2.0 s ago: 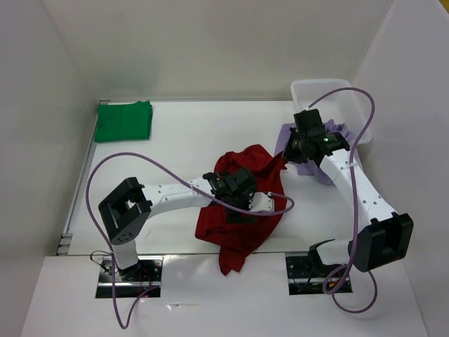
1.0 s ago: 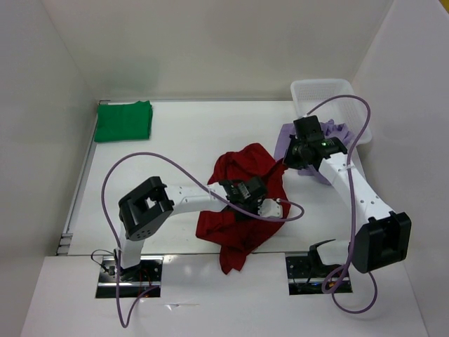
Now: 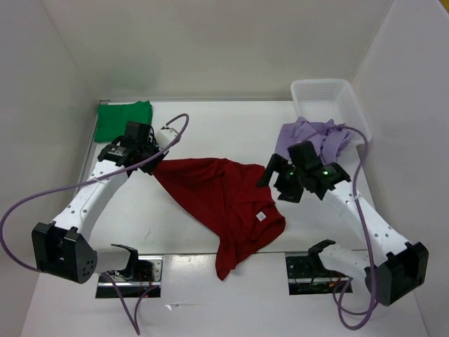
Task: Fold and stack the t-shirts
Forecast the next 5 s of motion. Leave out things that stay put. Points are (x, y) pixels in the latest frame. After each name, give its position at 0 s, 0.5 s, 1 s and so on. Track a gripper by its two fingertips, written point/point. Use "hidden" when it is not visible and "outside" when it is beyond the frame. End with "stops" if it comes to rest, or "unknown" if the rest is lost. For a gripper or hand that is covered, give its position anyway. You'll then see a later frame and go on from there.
red t-shirt: (229, 201) (228, 202) (227, 202) (222, 164) (213, 94) (211, 143) (212, 170) (213, 173) (211, 173) (209, 156) (210, 116)
robot's left gripper: (155, 164)/(155, 164) (153, 167)/(153, 167) (155, 168)/(155, 168) (151, 156)/(151, 156) (127, 67)/(127, 67) (142, 170)/(142, 170) (139, 196)/(139, 196) (128, 199)/(128, 199) (124, 197)/(124, 197) (126, 167)/(126, 167) (109, 76)/(109, 76)
robot's right gripper: (256, 186)/(276, 197) (256, 185)/(274, 197) (256, 174)/(261, 177) (264, 158)/(264, 158) (300, 38)/(300, 38) (260, 178)/(260, 178) (233, 231)/(252, 231) (252, 238)/(274, 247) (254, 239)/(254, 239) (258, 183)/(258, 183) (300, 80)/(300, 80)

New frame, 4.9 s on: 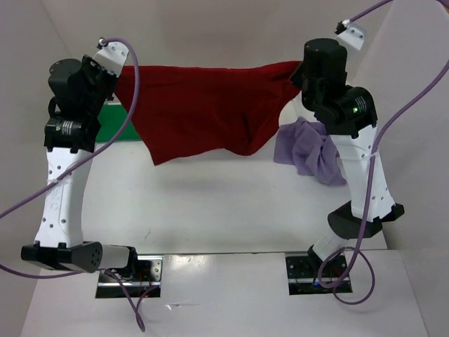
red t-shirt: (207, 107) (221, 147) (208, 118) (211, 133) (215, 149) (214, 167) (210, 173) (207, 179) (206, 181) (207, 171) (207, 166)
robot's left gripper: (108, 69)/(108, 69) (121, 146)/(121, 146) (122, 58)/(122, 58) (113, 33)/(113, 33) (132, 161)/(132, 161) (125, 197)/(125, 197) (121, 205)/(121, 205) (117, 214)/(117, 214) (116, 213)/(116, 213) (127, 191)/(127, 191) (130, 178)/(130, 178)
robot's right gripper: (303, 68)/(303, 68) (291, 172)/(291, 172) (294, 69)/(294, 69) (345, 40)/(345, 40) (289, 177)/(289, 177) (279, 212)/(279, 212) (271, 213)/(271, 213) (264, 241)/(264, 241) (264, 242)/(264, 242) (262, 178)/(262, 178) (265, 167)/(265, 167)

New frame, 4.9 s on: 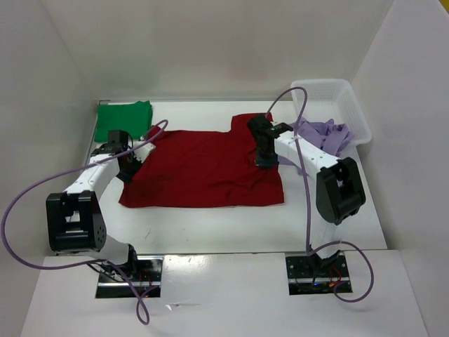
red t-shirt: (207, 166) (207, 166) (207, 166) (207, 166) (200, 180) (199, 189) (199, 191) (199, 191) (199, 191) (194, 189) (191, 188)
robot's left gripper: (129, 179)/(129, 179) (123, 176)/(129, 179) (112, 193)/(124, 198) (125, 202)/(125, 202) (111, 204)/(111, 204) (99, 220)/(106, 225) (97, 174)/(109, 179) (118, 174)/(130, 178) (130, 178)/(130, 178) (113, 184)/(113, 184) (103, 187)/(114, 190)
robot's right gripper: (265, 168)/(265, 168) (253, 164)/(274, 165) (271, 189)/(292, 200) (277, 204)/(277, 204) (274, 208)/(274, 208) (261, 241)/(278, 253) (269, 174)/(281, 181) (257, 175)/(271, 177) (266, 176)/(269, 177) (283, 178)/(283, 178) (272, 163)/(290, 168)

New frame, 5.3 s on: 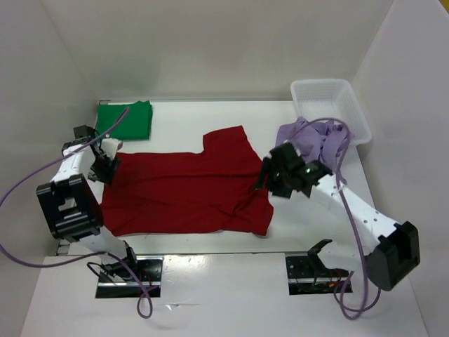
robot's left gripper: (97, 181)/(110, 185) (96, 211)/(109, 218) (95, 212)/(108, 219) (96, 214)/(109, 221) (104, 219)/(104, 219) (91, 214)/(103, 220) (87, 187)/(102, 196) (203, 176)/(198, 199) (231, 219)/(222, 234) (229, 224)/(228, 225) (223, 210)/(223, 212)
robot's right gripper: (255, 187)/(272, 194) (254, 233)/(268, 242) (254, 232)/(264, 238) (254, 220)/(267, 229) (264, 234)/(264, 234) (261, 239)/(275, 250) (266, 207)/(270, 210) (271, 194)/(281, 199) stops

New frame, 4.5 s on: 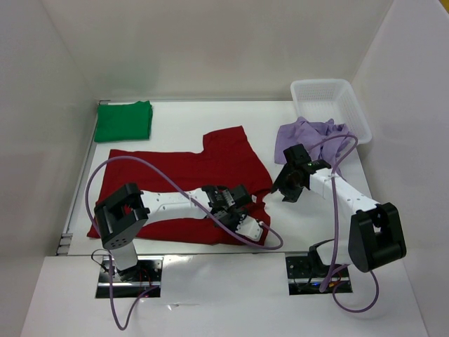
red t-shirt: (188, 192) (188, 191) (187, 191) (187, 191) (187, 191) (187, 191) (187, 191) (190, 194) (193, 198) stops
robot's left gripper: (229, 224)/(228, 225) (223, 210)/(223, 212) (224, 210)/(223, 215) (221, 205)/(221, 207) (214, 193)/(215, 198) (199, 178)/(205, 190) (124, 183)/(136, 193) (101, 193)/(115, 205) (84, 189)/(101, 197) (90, 157)/(108, 160) (113, 157)/(130, 158)
robot's right gripper: (273, 192)/(283, 199) (273, 192)/(283, 198) (273, 192)/(283, 199) (271, 193)/(283, 201) (260, 217)/(273, 225) (254, 233)/(267, 241) (250, 235)/(256, 238) (262, 255)/(262, 255) (235, 239)/(261, 245) (238, 126)/(260, 135) (242, 131)/(261, 133)

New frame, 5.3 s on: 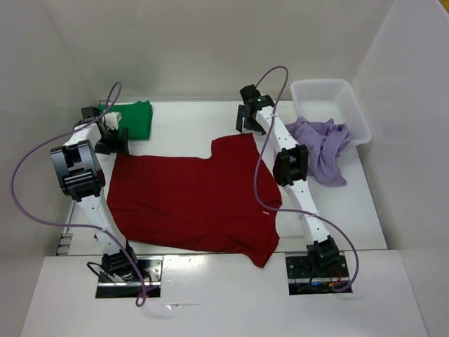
red t-shirt: (195, 200) (195, 200) (194, 199) (194, 213) (194, 209) (194, 216) stops
robot's left gripper: (111, 153)/(128, 153) (125, 153)/(125, 153) (119, 146)/(119, 146) (116, 170)/(116, 170) (123, 144)/(123, 144) (120, 184)/(120, 184) (116, 195)/(116, 195) (113, 196)/(113, 196) (110, 199)/(112, 201) (105, 192)/(110, 196) (105, 192)/(110, 196)
robot's right gripper: (242, 132)/(261, 134) (248, 136)/(248, 136) (252, 139)/(252, 139) (261, 180)/(261, 180) (262, 161)/(262, 161) (263, 195)/(263, 195) (259, 211)/(259, 211) (259, 223)/(268, 225) (225, 195)/(244, 198) (226, 204)/(235, 204) (223, 204)/(223, 204)

